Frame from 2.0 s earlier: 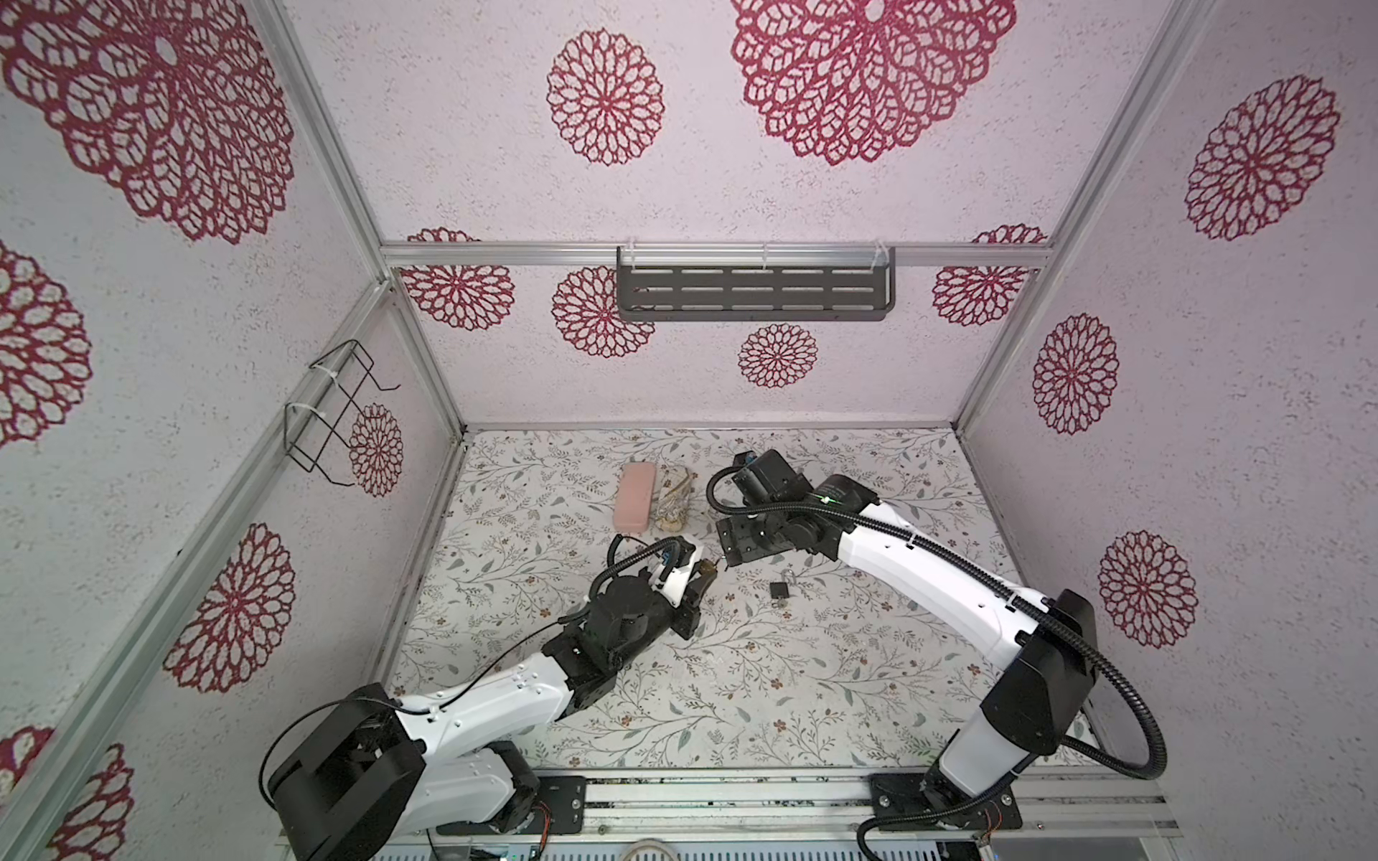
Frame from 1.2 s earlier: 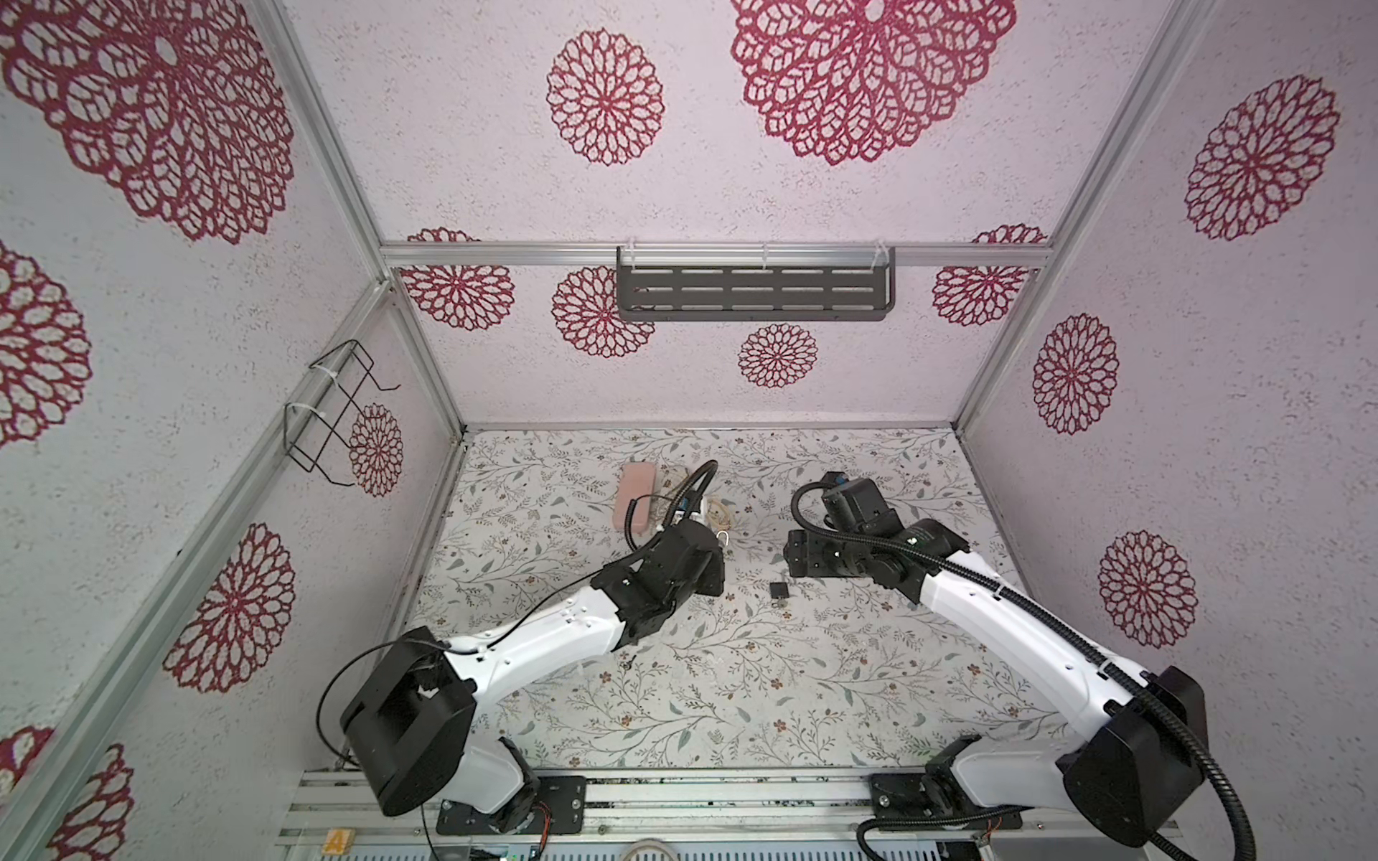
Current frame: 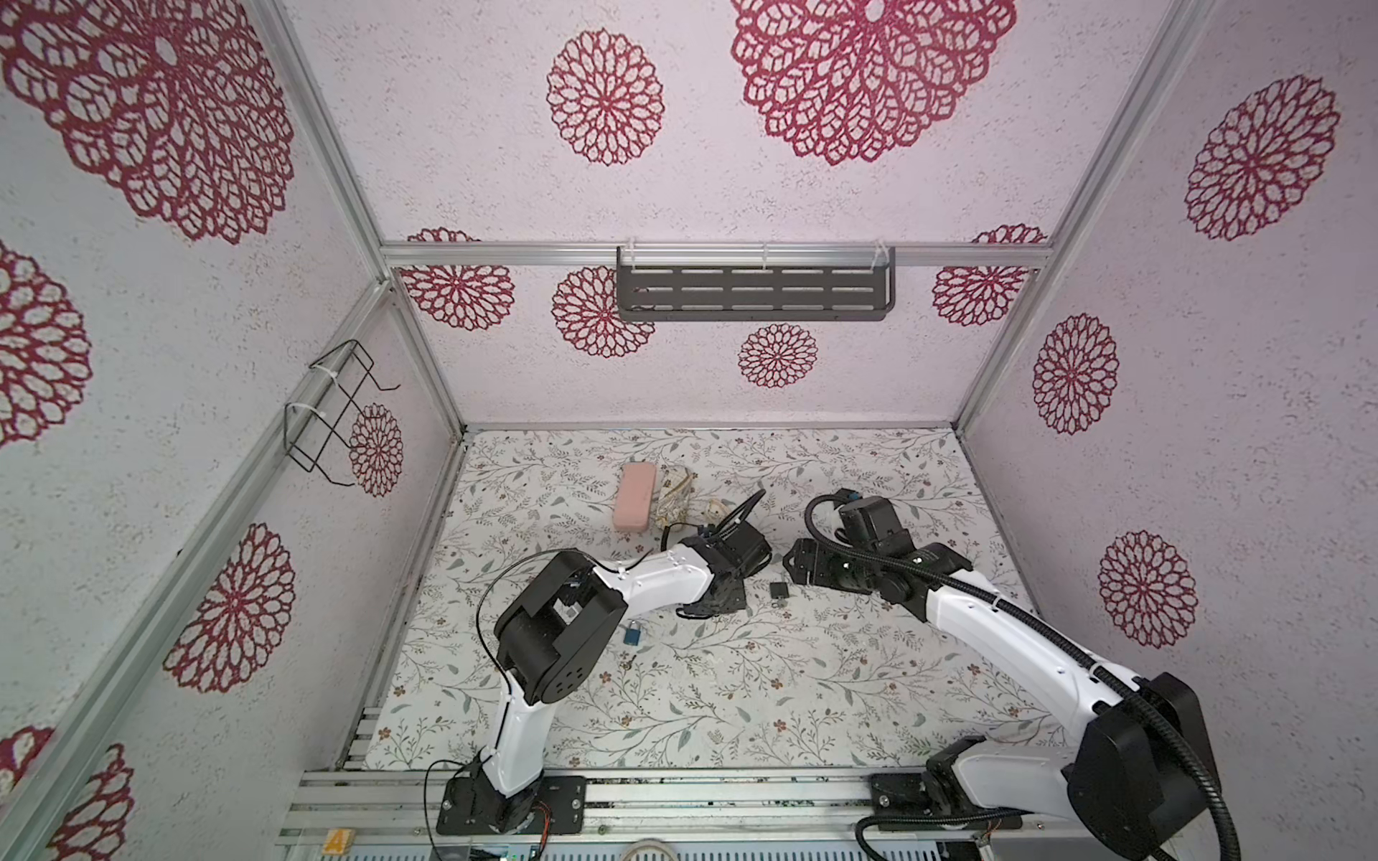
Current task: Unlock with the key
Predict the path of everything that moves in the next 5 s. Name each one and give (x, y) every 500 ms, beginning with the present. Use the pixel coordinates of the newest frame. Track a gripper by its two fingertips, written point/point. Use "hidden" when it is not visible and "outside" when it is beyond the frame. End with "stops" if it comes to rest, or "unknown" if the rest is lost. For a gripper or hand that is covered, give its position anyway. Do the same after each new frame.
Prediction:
robot's left gripper: (706, 602)/(721, 600) (680, 582)/(706, 575) (609, 570)/(637, 559) (583, 578)/(610, 566) (565, 579)/(593, 565) (557, 583)/(584, 567) (543, 587)/(570, 570) (528, 593)/(554, 573) stops
robot's right gripper: (785, 562)/(828, 570) (765, 556)/(808, 562) (702, 608)/(745, 607) (651, 649)/(693, 644) (627, 659)/(668, 653) (607, 669)/(647, 662) (589, 669)/(628, 659) (593, 670)/(624, 656) (620, 667)/(640, 656) (623, 678)/(637, 668) (620, 675)/(632, 667)

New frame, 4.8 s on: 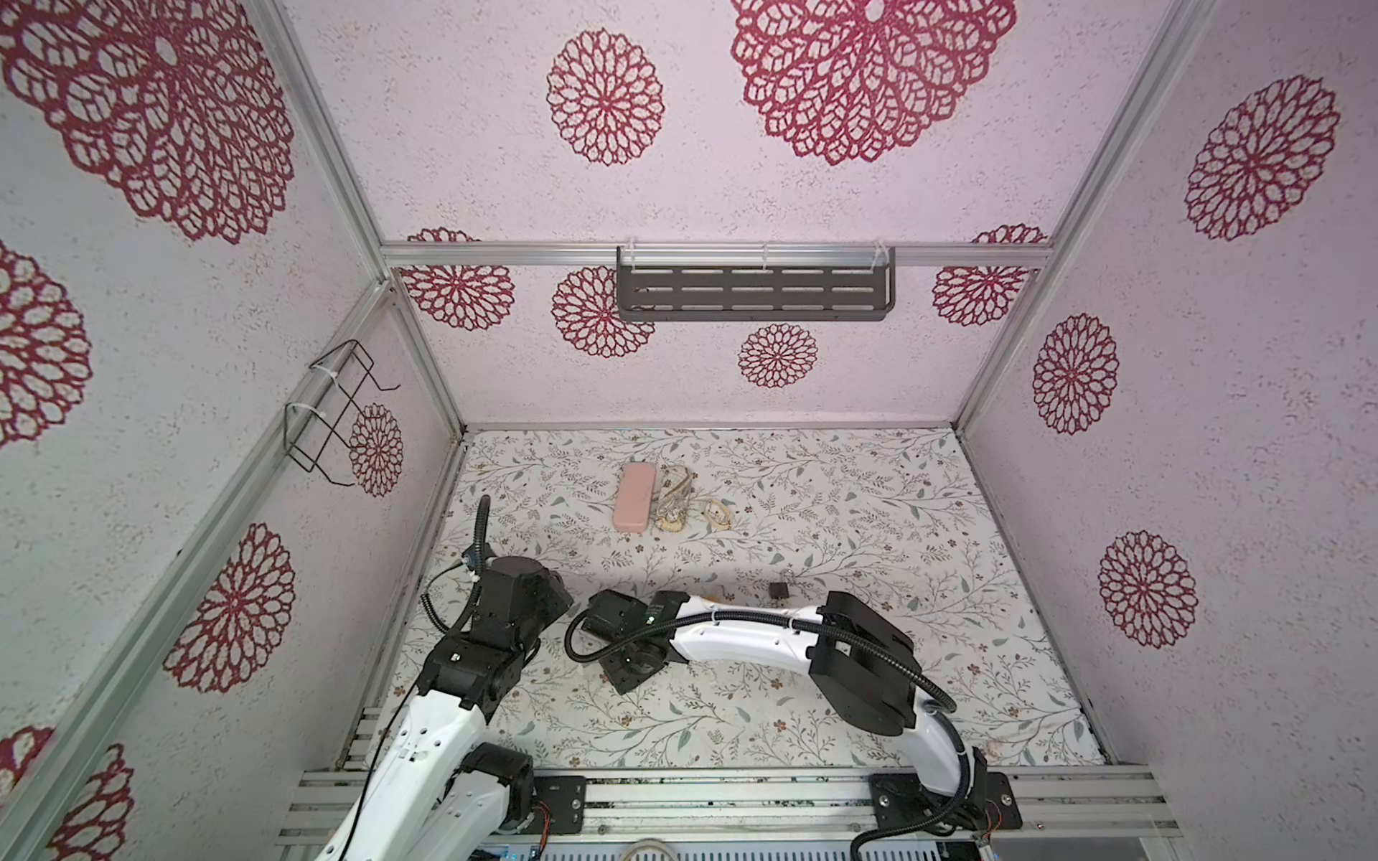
robot's left gripper: (533, 598)/(558, 577) (535, 598)/(560, 576) (541, 596)/(565, 574) (544, 597)/(568, 575) (585, 580)/(607, 562) (639, 572)/(659, 562) (656, 566)/(669, 560) (659, 564)/(664, 561) (659, 562)/(661, 562) (656, 552)/(658, 552) (661, 530)/(663, 531)
robot's right gripper: (620, 675)/(632, 666) (622, 672)/(631, 665) (624, 663)/(627, 661) (641, 656)/(643, 655) (660, 611)/(661, 611) (666, 593)/(667, 592) (665, 578)/(666, 577) (665, 577)/(666, 577) (663, 578)/(665, 578) (667, 561)/(688, 554) (669, 564)/(687, 559)

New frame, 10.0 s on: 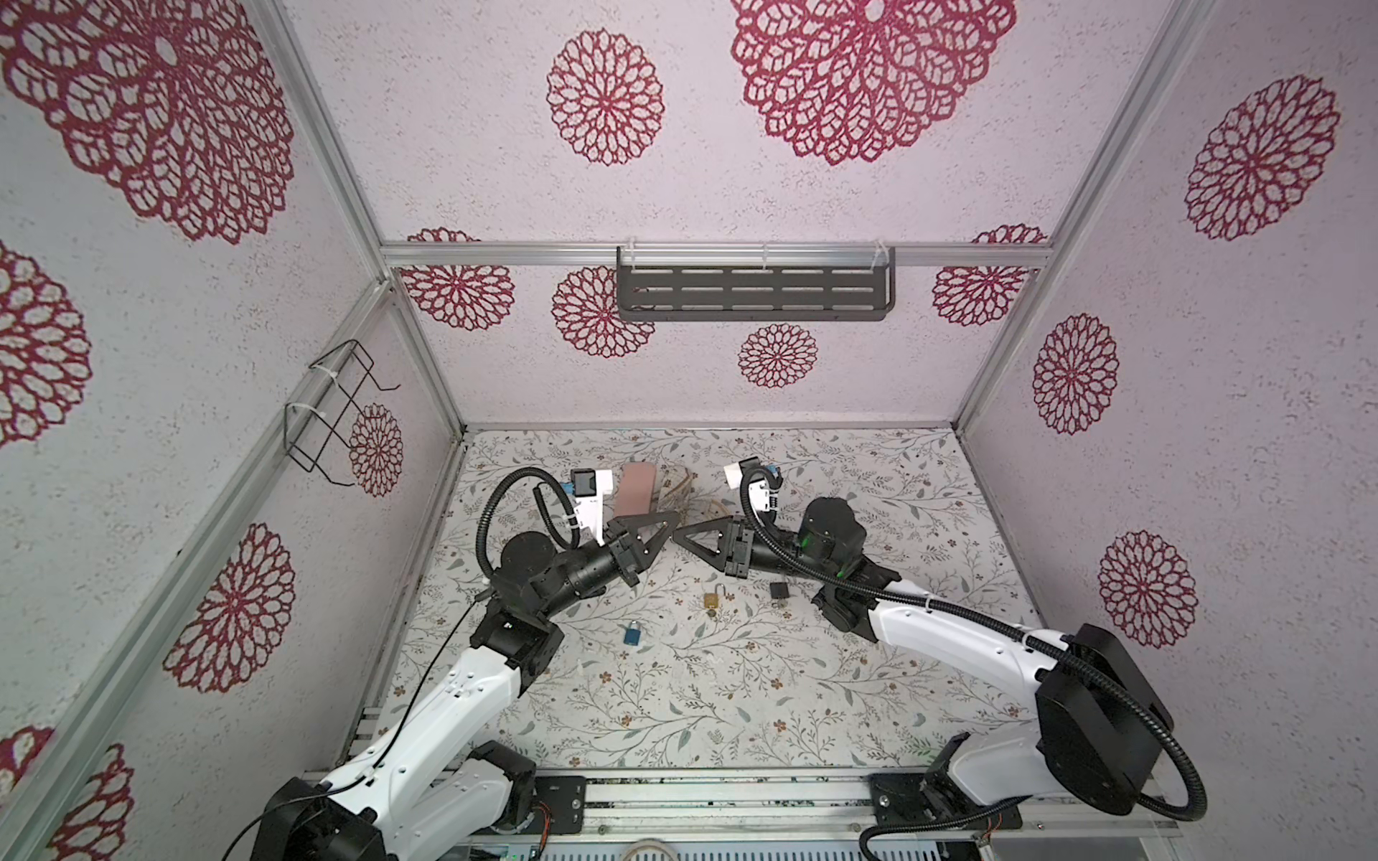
small metal key: (668, 534) (676, 543) (685, 551) (688, 581) (689, 616) (694, 617) (695, 617) (697, 616) (692, 604) (684, 590) (678, 579)
robot's left gripper: (678, 518)/(679, 518) (678, 517)/(679, 518) (644, 530)/(666, 531) (613, 617)/(646, 606) (623, 632)/(656, 627) (623, 640)/(651, 638) (626, 640)/(648, 638) (627, 639)/(642, 638) (643, 599)/(657, 596) (657, 565)/(670, 556) (662, 564)/(674, 555)
robot's right gripper: (674, 535)/(675, 534) (674, 536)/(674, 535) (688, 550)/(689, 550) (697, 609)/(698, 609) (694, 622)/(695, 622) (699, 623)/(700, 623) (703, 622)/(703, 622) (703, 619)/(704, 619) (711, 605)/(712, 605) (698, 601)/(699, 601) (680, 585)/(681, 585)

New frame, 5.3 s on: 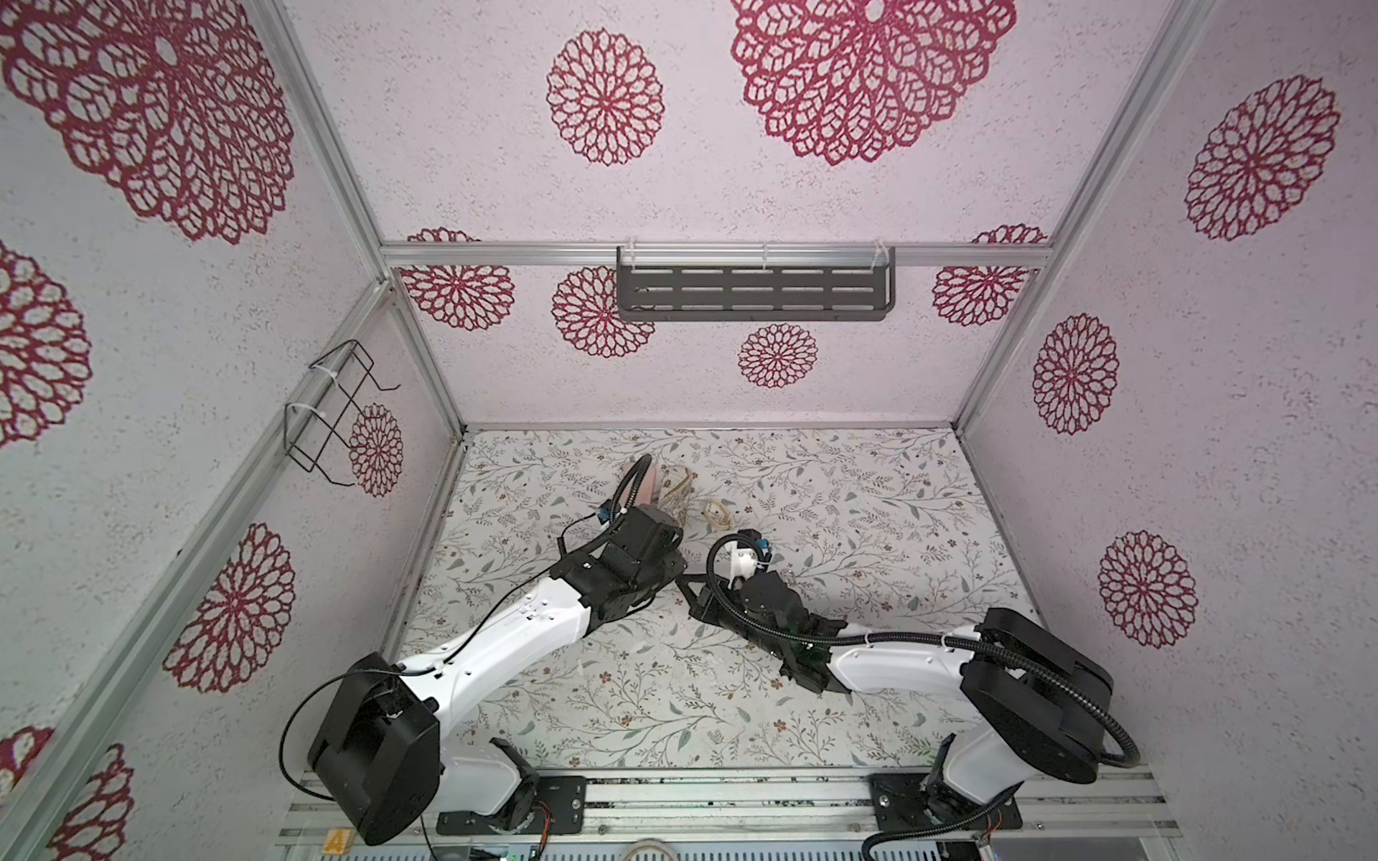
robot's left gripper: (663, 564)/(675, 555) (665, 563)/(677, 553) (664, 557)/(675, 547) (667, 559)/(678, 549) (675, 553)/(686, 543) (668, 555)/(678, 546) (664, 546)/(672, 536) (668, 528)/(671, 524) (645, 538)/(666, 517) (649, 532)/(676, 512) (659, 533)/(677, 516)
robot's right gripper: (679, 579)/(680, 579) (679, 577)/(680, 577) (675, 566)/(676, 566) (676, 566)/(677, 566) (680, 558)/(681, 558) (673, 562)/(674, 563) (669, 554)/(670, 554) (667, 540)/(668, 541) (667, 549)/(667, 549) (676, 550)/(677, 550) (679, 546)/(681, 545)

